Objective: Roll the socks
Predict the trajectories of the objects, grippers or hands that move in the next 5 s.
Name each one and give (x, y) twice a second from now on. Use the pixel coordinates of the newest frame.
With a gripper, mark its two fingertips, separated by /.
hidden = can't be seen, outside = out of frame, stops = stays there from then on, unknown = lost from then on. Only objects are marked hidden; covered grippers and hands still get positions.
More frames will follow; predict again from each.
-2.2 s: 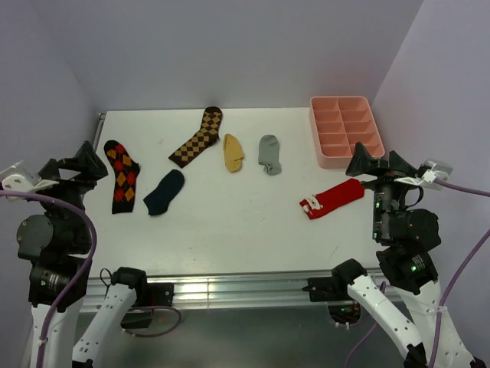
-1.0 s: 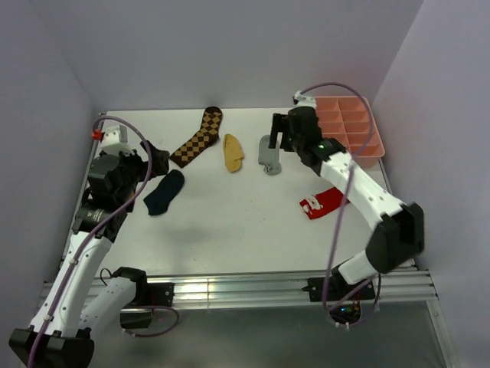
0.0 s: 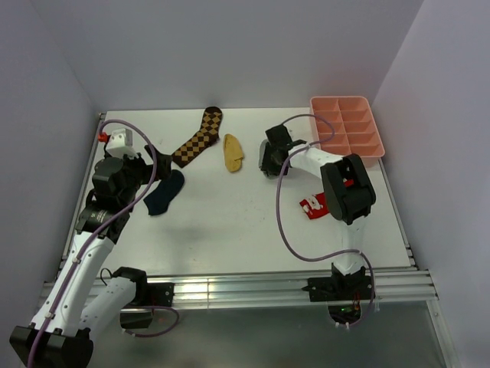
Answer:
grey sock: (269, 157) (254, 184) (250, 188) (250, 188) (250, 188) hidden hidden (249, 186) (246, 189) stops
robot's left gripper: (144, 160)/(170, 156) (144, 160)/(169, 156) (146, 162)/(171, 158) (153, 164)/(178, 161) (155, 165)/(180, 162) (158, 169)/(183, 166) (158, 169)/(183, 167) (158, 169)/(183, 167) (161, 171)/(185, 168) (180, 183)/(200, 177) (197, 192)/(212, 185)
robot's right gripper: (264, 172)/(275, 174) (236, 198)/(252, 200) (239, 179)/(252, 177) (252, 179)/(262, 175) (259, 182)/(270, 180) (247, 196)/(256, 190) (241, 209)/(248, 202) (238, 208)/(242, 204) (227, 207)/(227, 207) (231, 202)/(231, 202) (231, 200)/(231, 200)

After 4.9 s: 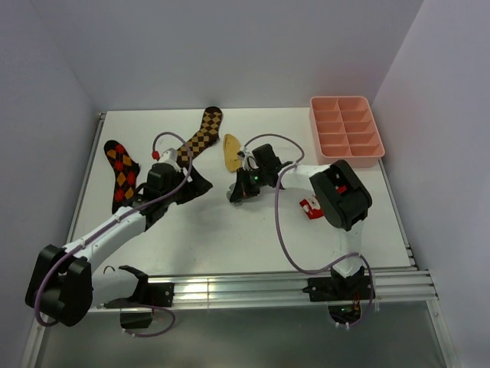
robot's left gripper: (195, 192)/(211, 185) (207, 199)/(219, 192) (219, 200)/(229, 195) (225, 198)/(233, 195) (229, 198)/(233, 196) (232, 196)/(232, 196) (229, 196)/(229, 196) (226, 198)/(226, 198) (225, 199)/(225, 199) (224, 198)/(224, 198) (219, 195)/(230, 189)
robot's right gripper: (231, 200)/(231, 200) (234, 202)/(234, 202) (235, 202)/(235, 202) (235, 202)/(235, 202) (234, 202)/(234, 202) (234, 201)/(237, 201) (240, 204)/(246, 201) (228, 201)/(234, 197) (226, 206)/(232, 201) (228, 202)/(228, 202) (233, 199)/(233, 199)

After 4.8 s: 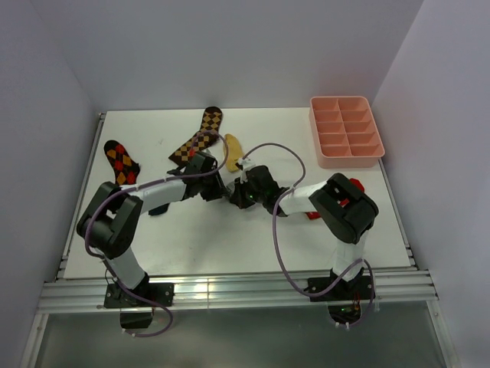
robot's right gripper: (231, 200)/(231, 200) (231, 200)/(231, 200) (233, 201)/(233, 201) (234, 201)/(234, 201) (234, 200)/(234, 201) (232, 193)/(237, 192) (231, 205)/(237, 200) (227, 204)/(232, 199) (228, 209)/(232, 205) (230, 205)/(230, 205) (236, 201)/(236, 201)

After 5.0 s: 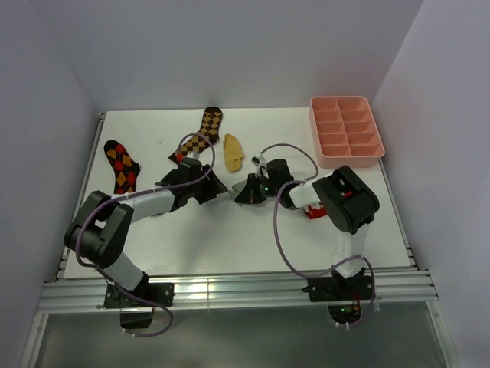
robot's left gripper: (216, 196)/(226, 189) (221, 195)/(230, 190) (227, 197)/(234, 192) (233, 195)/(233, 195) (230, 196)/(230, 196) (230, 198)/(230, 198) (230, 198)/(230, 198) (228, 196)/(228, 196) (220, 193)/(231, 187) (224, 193)/(233, 188) (226, 197)/(235, 193)

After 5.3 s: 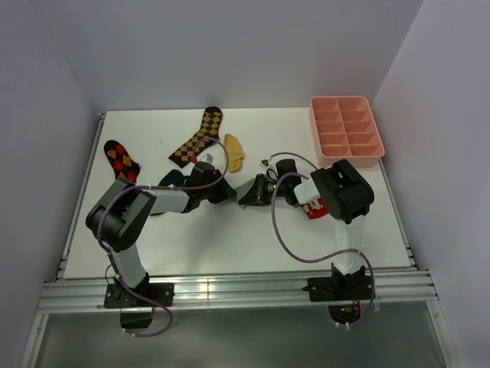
robot's right gripper: (240, 202)/(240, 202) (242, 201)/(245, 201) (235, 202)/(242, 198) (237, 206)/(244, 201) (239, 204)/(241, 202) (241, 201)/(241, 201) (246, 198)/(246, 198) (246, 199)/(246, 199) (247, 199)/(247, 199) (247, 199)/(247, 199) (247, 198)/(252, 198)

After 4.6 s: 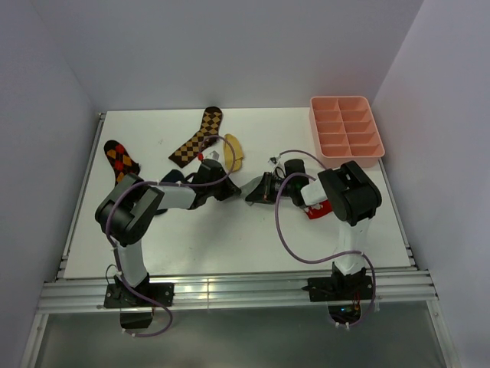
robot's left gripper: (239, 191)/(240, 191) (237, 192)/(237, 192) (235, 194)/(235, 194) (235, 194)/(235, 194) (228, 198)/(237, 194) (227, 197)/(240, 191) (233, 193)/(242, 188) (237, 191)/(237, 191) (235, 191)/(235, 191) stops
robot's right gripper: (247, 199)/(247, 199) (246, 198)/(251, 198) (241, 201)/(247, 198) (239, 200)/(241, 199) (250, 196)/(250, 196) (247, 195)/(247, 195) (246, 195)/(246, 195) (246, 195)/(246, 195) (238, 199)/(246, 196) (236, 203)/(243, 197) (236, 206)/(242, 200)

